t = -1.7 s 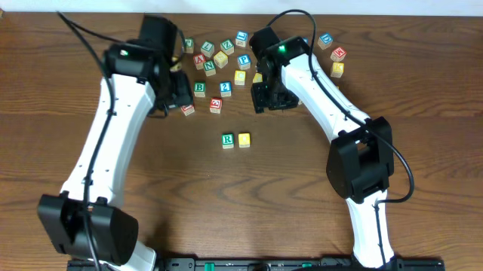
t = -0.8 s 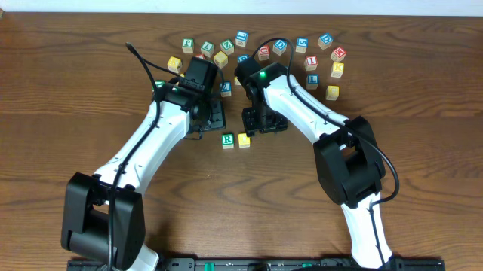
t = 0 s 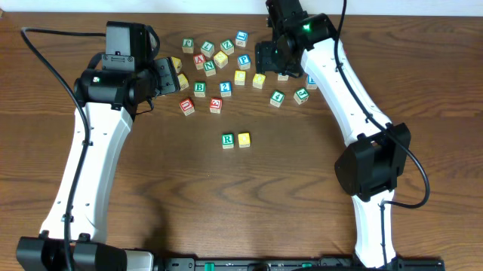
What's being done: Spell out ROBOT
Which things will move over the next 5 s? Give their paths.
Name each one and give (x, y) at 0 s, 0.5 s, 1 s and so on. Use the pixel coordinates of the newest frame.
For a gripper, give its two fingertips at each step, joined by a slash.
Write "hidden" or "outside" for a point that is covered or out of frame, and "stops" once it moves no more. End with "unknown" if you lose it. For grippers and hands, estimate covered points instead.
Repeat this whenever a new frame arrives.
robot's left gripper: (148, 79)/(171, 74) (149, 80)/(172, 76) (148, 80)/(172, 75) (159, 69)/(181, 65) (179, 68)/(199, 66) (187, 80)/(206, 79) (190, 87)/(208, 86) (190, 87)/(208, 86) (193, 88)/(202, 88) (194, 74)/(203, 75) (258, 126)/(267, 128)
robot's right gripper: (259, 65)/(283, 65) (260, 62)/(285, 63) (259, 62)/(286, 63) (259, 62)/(286, 63) (260, 64)/(288, 65) (260, 65)/(288, 65) (260, 66)/(288, 66) (260, 67)/(288, 67) (260, 67)/(288, 67) (267, 63)/(296, 64) (313, 51)/(342, 58)

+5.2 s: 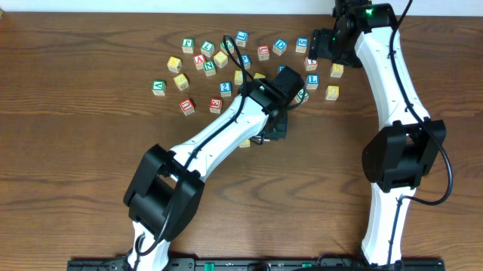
robot's left gripper: (259, 129)/(268, 130) (261, 136)/(269, 136) (263, 132)/(271, 133) (258, 136)/(267, 136) (253, 136)/(264, 136) (248, 123)/(268, 123) (127, 95)/(155, 87) (77, 107)/(123, 92) stops
robot's right gripper: (314, 54)/(343, 59) (314, 57)/(344, 62) (314, 59)/(344, 64) (314, 59)/(344, 64) (314, 59)/(344, 64) (314, 62)/(345, 66) (362, 48)/(406, 54) (390, 51)/(434, 59) stops

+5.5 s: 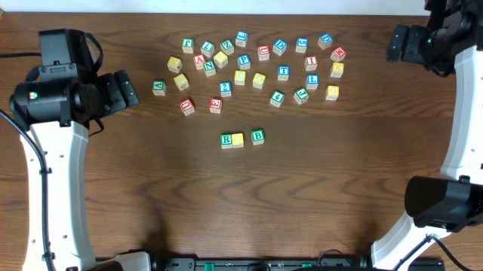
robot's left gripper: (80, 108)/(124, 94) (80, 108)/(124, 94) (80, 108)/(124, 94) (80, 108)/(124, 94) (80, 108)/(124, 94) (80, 108)/(124, 94) (80, 108)/(124, 94) (80, 108)/(124, 94) (85, 102)/(129, 88) (110, 92)/(153, 83) (113, 91)/(156, 82)

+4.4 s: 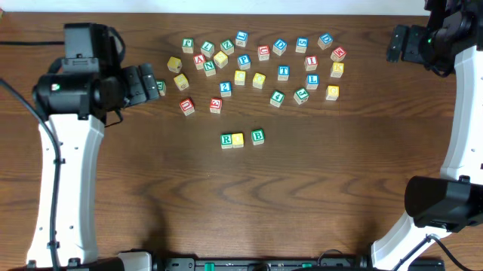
robot's left gripper: (106, 94)/(149, 85) (113, 91)/(156, 82) (113, 91)/(156, 83) (114, 92)/(156, 84) (114, 93)/(156, 84) (124, 91)/(166, 84) (145, 78)/(186, 74) (183, 82)/(218, 81) (222, 103)/(251, 101) (242, 125)/(267, 124) (245, 128)/(269, 125)

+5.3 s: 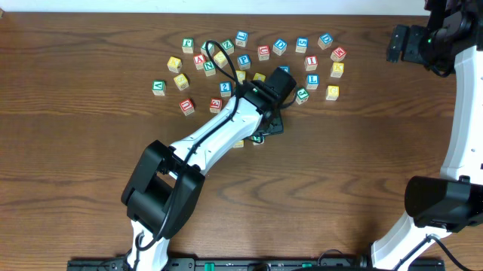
robot's left gripper: (248, 128)/(270, 125) (249, 132)/(270, 130) (251, 136)/(265, 134) (248, 141)/(258, 140) (243, 139)/(253, 138) (239, 141)/(254, 140) (240, 118)/(259, 118) (209, 105)/(229, 103) (204, 101)/(224, 101) (212, 55)/(232, 56) (222, 53)/(243, 55)

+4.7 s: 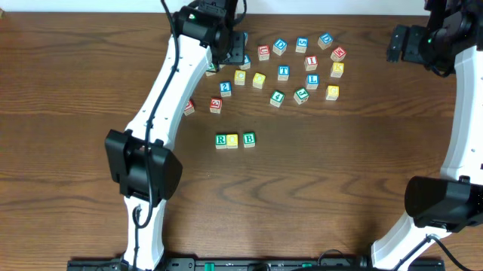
yellow O block: (259, 81) (259, 81) (259, 81) (259, 81) (259, 81) hidden hidden (249, 103) (256, 131) (265, 140) hidden
robot's left gripper: (215, 52)/(236, 53) (239, 66)/(257, 72) (249, 66)/(266, 74) (253, 73)/(265, 78) (253, 72)/(265, 78) (253, 75)/(264, 80) (254, 78)/(262, 80) (242, 83)/(252, 84) (252, 127)/(262, 129) (264, 135)/(273, 136) (257, 135)/(266, 135)

